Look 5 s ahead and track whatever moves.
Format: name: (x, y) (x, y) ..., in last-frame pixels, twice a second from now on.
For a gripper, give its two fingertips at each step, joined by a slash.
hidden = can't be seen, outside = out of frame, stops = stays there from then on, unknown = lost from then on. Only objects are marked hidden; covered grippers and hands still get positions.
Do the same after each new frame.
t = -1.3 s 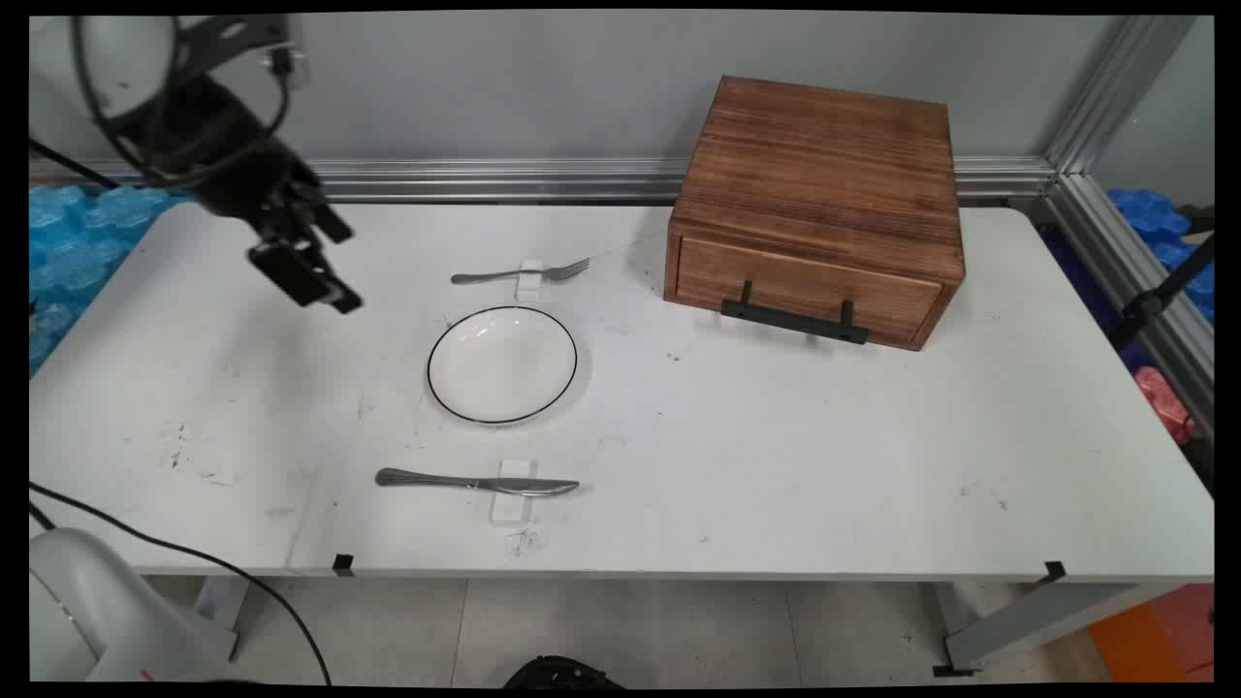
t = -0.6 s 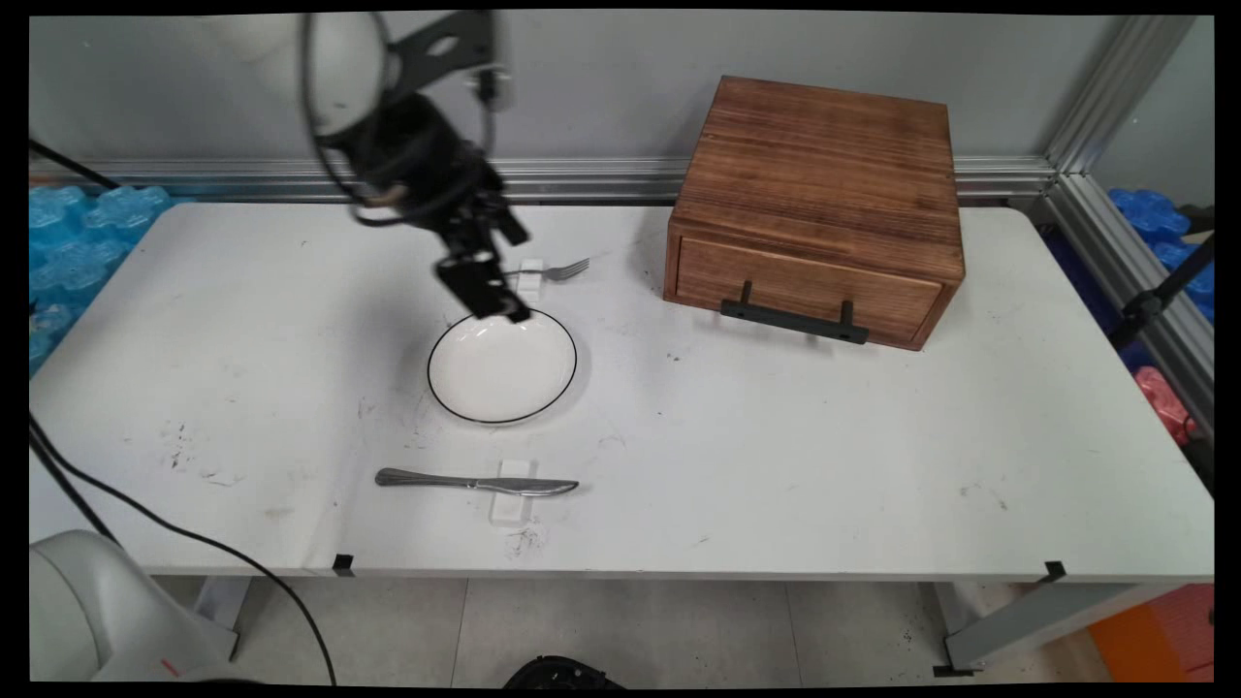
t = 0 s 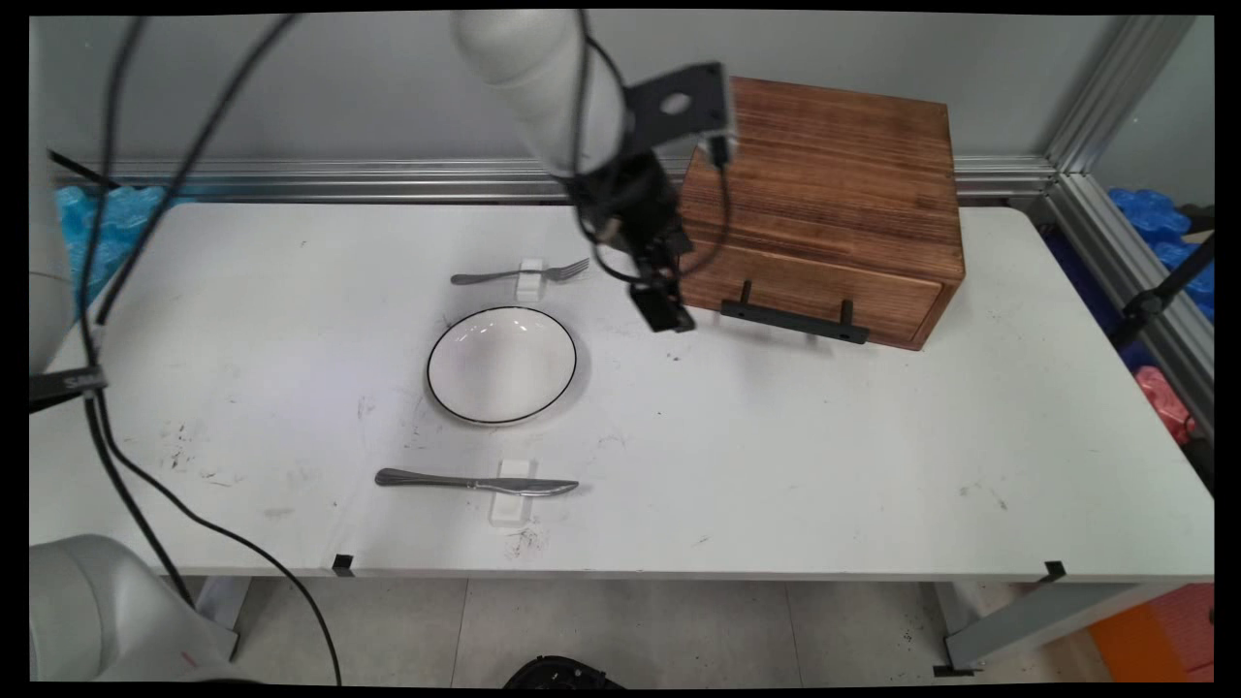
wooden drawer with black handle: (810, 240) (810, 240) (810, 240) (810, 240) (810, 240) (810, 246) (807, 267) (804, 291) (800, 322) (796, 351) (793, 368)
robot gripper: (683, 326)/(685, 254) (720, 336)/(723, 269) (757, 347)/(761, 283) (792, 357)/(798, 298) (791, 343)/(795, 314) (789, 345)/(793, 321) (780, 373)/(784, 350) (768, 405)/(773, 382) (751, 446)/(757, 422) (734, 485)/(740, 460) (723, 508)/(729, 483)

